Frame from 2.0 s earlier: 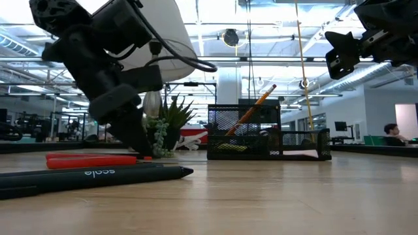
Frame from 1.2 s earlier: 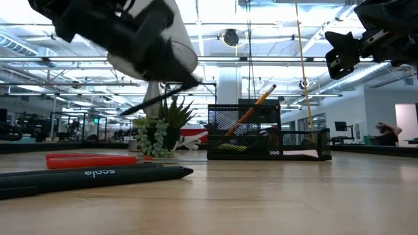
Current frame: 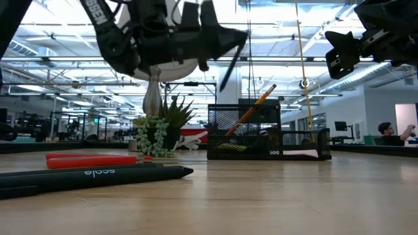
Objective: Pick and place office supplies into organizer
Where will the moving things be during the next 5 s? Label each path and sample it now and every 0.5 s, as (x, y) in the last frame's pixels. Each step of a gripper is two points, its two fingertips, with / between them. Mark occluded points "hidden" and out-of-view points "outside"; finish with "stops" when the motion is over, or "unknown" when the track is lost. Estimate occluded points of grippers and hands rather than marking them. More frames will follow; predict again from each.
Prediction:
black pen: (233, 63) (233, 76) (241, 107) (245, 117) stops
robot's left gripper: (246, 37)/(247, 35) (247, 52)/(248, 50) (247, 55)/(250, 49) (253, 73)/(253, 62) (182, 92)/(181, 81) (149, 119)/(156, 103) (137, 136)/(152, 123) (145, 111)/(159, 97) (131, 140)/(142, 138) (137, 146)/(147, 149) (138, 153)/(149, 157)

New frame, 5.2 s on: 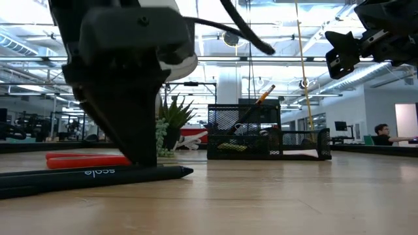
black pen: (80, 170) (80, 170) (88, 168) (115, 142) (189, 75) (236, 58) (240, 58) (229, 60) (230, 76) (237, 108) (239, 117)
robot's left gripper: (140, 161)/(151, 165) (143, 170)/(149, 173) (149, 169)/(151, 170) (189, 138)/(191, 139) (237, 45)/(239, 44) (261, 47)/(263, 46) (260, 46)/(262, 44) (239, 42)/(240, 40) (240, 48)/(241, 46) (246, 66)/(248, 63) (250, 76)/(253, 69)

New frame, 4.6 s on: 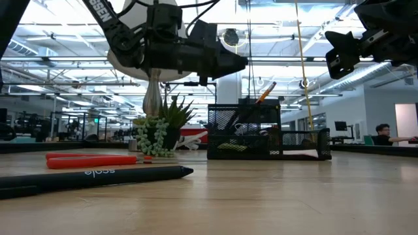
robot's left gripper: (246, 66)/(248, 63) (250, 79)/(253, 73) (238, 63)/(244, 55) (227, 64)/(233, 52) (212, 84)/(223, 73) (105, 113)/(111, 103) (111, 132)/(113, 125) (163, 160)/(168, 160) (172, 167)/(178, 170) (173, 172)/(180, 175) (173, 175)/(176, 177)

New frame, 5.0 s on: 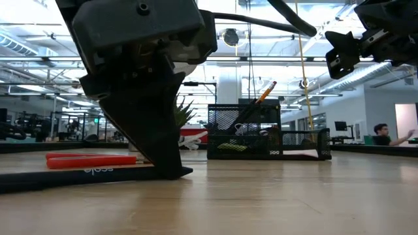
black pen with white logo: (91, 177) (93, 174) (158, 123) (215, 58) (223, 62) (231, 66) (235, 85) (237, 108) (238, 116) stops
robot's left gripper: (173, 175)/(176, 177) (179, 172)/(181, 174) (224, 117)/(225, 117) (263, 31)/(265, 29) (254, 13)/(254, 12) (246, 39)/(246, 38) (249, 61)/(249, 59) (250, 71)/(251, 65) (239, 60)/(243, 49) (133, 118)/(129, 114) (149, 114)/(143, 115)

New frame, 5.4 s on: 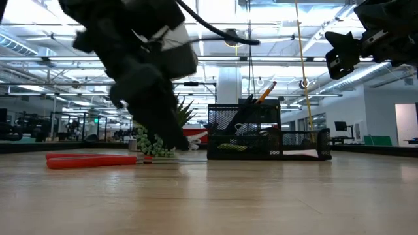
red-handled scissors: (118, 161) (119, 161) (119, 161) (118, 160) (90, 161) (62, 162) (62, 162) (59, 163) (57, 163) stops
robot's left gripper: (186, 148)/(183, 150) (191, 172)/(189, 175) (190, 171)/(189, 173) (190, 171)/(190, 171) (175, 162)/(175, 162) (82, 136)/(71, 137) (8, 142)/outside outside outside (5, 164)/outside (0, 173)/outside

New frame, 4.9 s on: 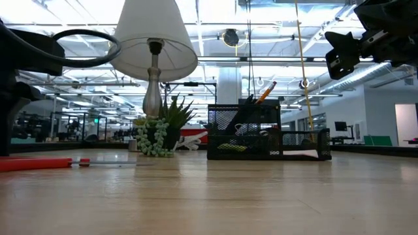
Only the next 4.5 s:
red-handled scissors: (56, 163) (52, 165) (71, 161) (93, 154) (129, 137) (165, 121) (177, 104) (182, 86) (184, 75) (182, 73)
robot's left gripper: (3, 172)/outside (12, 169)/outside (33, 163)/(20, 169) (70, 149)/(60, 156) (110, 144)/(104, 150) (136, 122)/(130, 129) (158, 91)/(152, 100) (158, 81)/(150, 91) (154, 83)/(145, 94) (150, 87)/(140, 97)
robot's right gripper: (354, 23)/(328, 43) (354, 23)/(328, 43) (354, 23)/(328, 43) (354, 23)/(328, 43) (352, 5)/(327, 28) (303, 44)/(298, 64) outside/(278, 25) (229, 52)/(233, 91) (178, 51)/(188, 92) (154, 62)/(169, 99)

